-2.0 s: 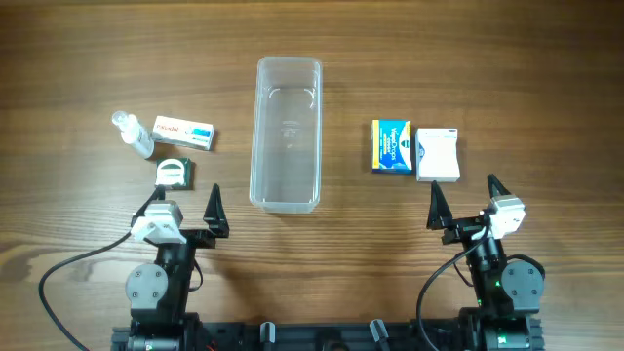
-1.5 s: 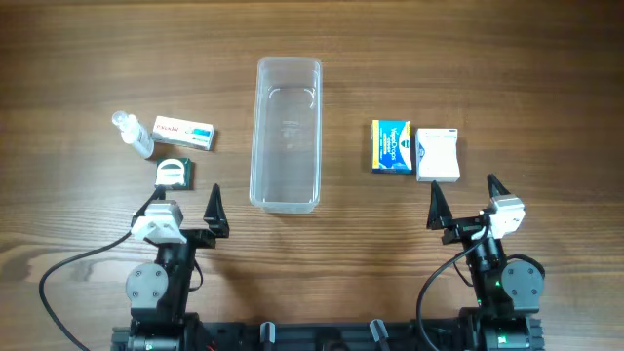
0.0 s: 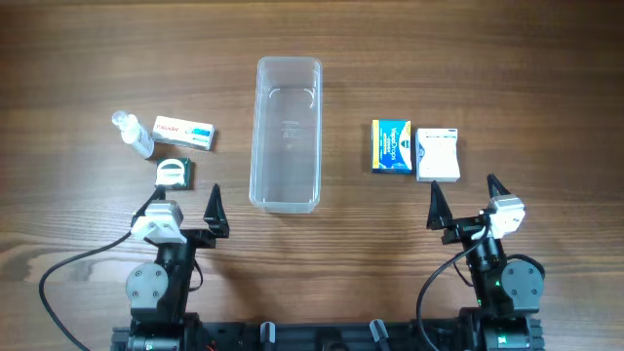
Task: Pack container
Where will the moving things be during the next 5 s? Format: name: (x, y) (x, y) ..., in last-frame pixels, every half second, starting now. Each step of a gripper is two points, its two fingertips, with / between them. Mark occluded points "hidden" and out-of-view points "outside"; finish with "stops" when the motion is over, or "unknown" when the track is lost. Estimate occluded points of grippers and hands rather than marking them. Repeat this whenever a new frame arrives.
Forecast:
white medicine box: (437, 155) (437, 155) (437, 155) (437, 155) (437, 155) (417, 146) (366, 125) (316, 104) (286, 90) (287, 95) (289, 102)
right gripper: (434, 180)/(490, 175) (434, 175)/(490, 170) (435, 168)/(490, 164) (428, 152)/(483, 153) (417, 139)/(468, 146) (396, 142)/(442, 145) (346, 125)/(391, 128) (297, 109)/(340, 111) (268, 99)/(309, 101) (267, 98)/(310, 100) (301, 102)/(348, 107)

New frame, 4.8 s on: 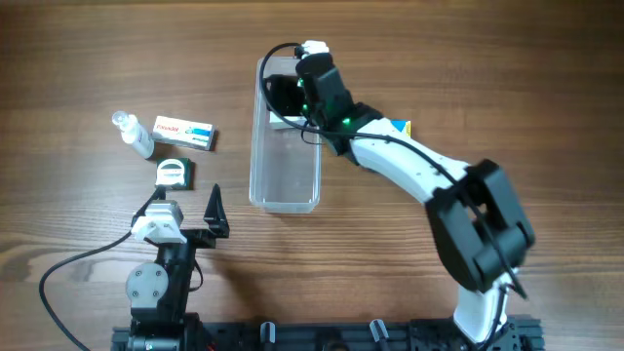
blue and yellow VapoDrops box: (392, 146) (392, 146) (385, 148) (379, 149) (378, 149) (378, 149) (369, 111) (315, 91) (287, 93) (287, 100) (287, 103)
right gripper: (266, 97)/(312, 98) (352, 111)/(401, 119) (369, 134)/(414, 139) (361, 139)/(403, 141) (354, 142)/(401, 142) (355, 144)/(399, 144) (348, 112)/(393, 113) (297, 95)/(339, 95) (267, 96)/(308, 95) (270, 97)/(311, 96) (405, 85)/(449, 104)

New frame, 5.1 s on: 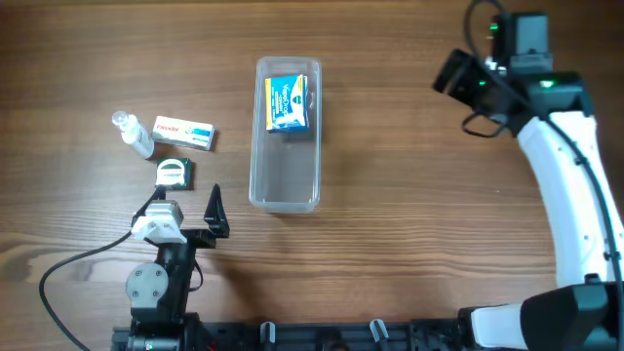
left gripper: (160, 185)/(216, 183) (160, 185)/(216, 183) (149, 189)/(205, 181) (125, 129)/(177, 111) (137, 129)/(177, 98) (173, 148)/(192, 107) (184, 156)/(191, 113) (184, 156)/(190, 116) (185, 154)/(194, 115) (183, 154)/(196, 122) (181, 155)/(198, 133)

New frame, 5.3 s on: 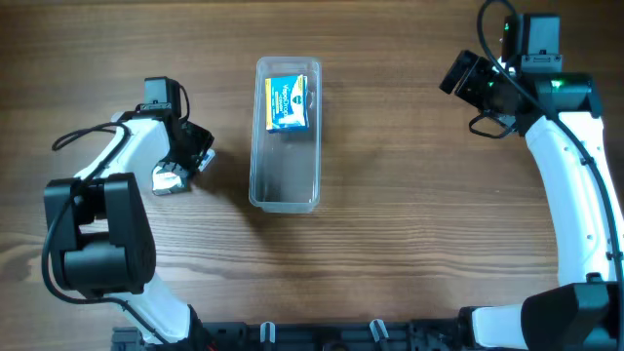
blue and yellow VapoDrops box: (287, 103) (287, 103) (287, 103) (287, 103) (287, 103) (292, 110) (296, 114) stops
long white Panadol box: (188, 145) hidden hidden (288, 152) (288, 152) (292, 165) (297, 170) (299, 172) (295, 173) (293, 171) (293, 168)
clear plastic container: (287, 135) (287, 135) (287, 135) (287, 135) (287, 135) (292, 142) (297, 145) (298, 146) (295, 147) stops
left gripper: (180, 156)/(199, 136) (197, 136)/(218, 119) (253, 150)/(269, 129) (271, 154)/(284, 129) (265, 142)/(278, 118) (276, 155)/(285, 135) (279, 160)/(288, 139) (284, 183)/(301, 162) (287, 193)/(306, 175) (287, 186)/(304, 171) (288, 180)/(304, 169)

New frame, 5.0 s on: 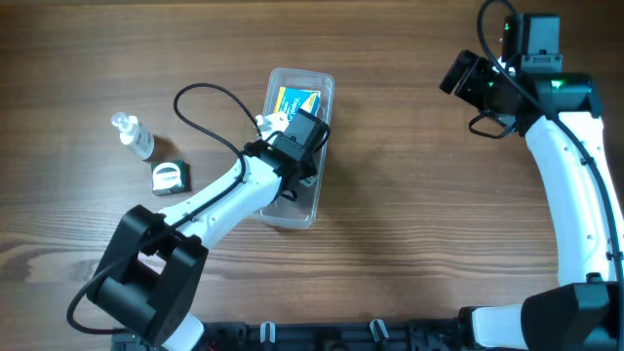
long white Panadol box: (293, 168) (292, 170) (292, 173) (289, 174) (283, 177) (280, 179) (278, 174) (275, 167) stops
left gripper: (288, 180)/(304, 169) (285, 180)/(304, 170) (285, 178)/(305, 172) (286, 178)/(306, 175) (288, 181)/(302, 180) (288, 184)/(300, 184) (287, 178)/(299, 179) (279, 166)/(294, 167) (256, 156)/(279, 158) (219, 162)/(249, 158) (177, 172)/(215, 161)

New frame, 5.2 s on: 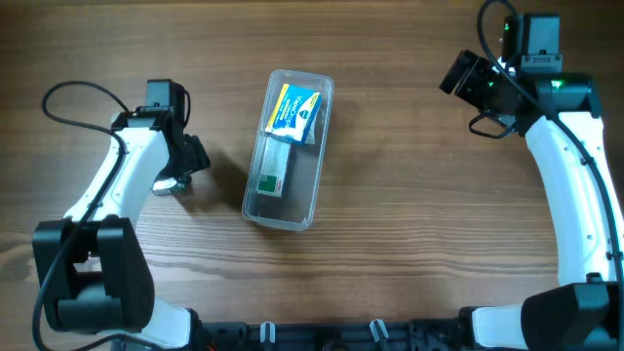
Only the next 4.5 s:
small dark green box with white circle: (170, 177) (171, 179) (173, 181) (186, 183) (201, 184) hidden hidden hidden hidden (301, 163)
left gripper: (161, 175)/(202, 162) (157, 173)/(201, 164) (154, 170)/(200, 166) (167, 169)/(209, 167) (184, 168)/(221, 167) (193, 166)/(229, 165) (201, 164)/(237, 164) (226, 162)/(260, 163) (278, 160)/(305, 163) (275, 160)/(307, 164)

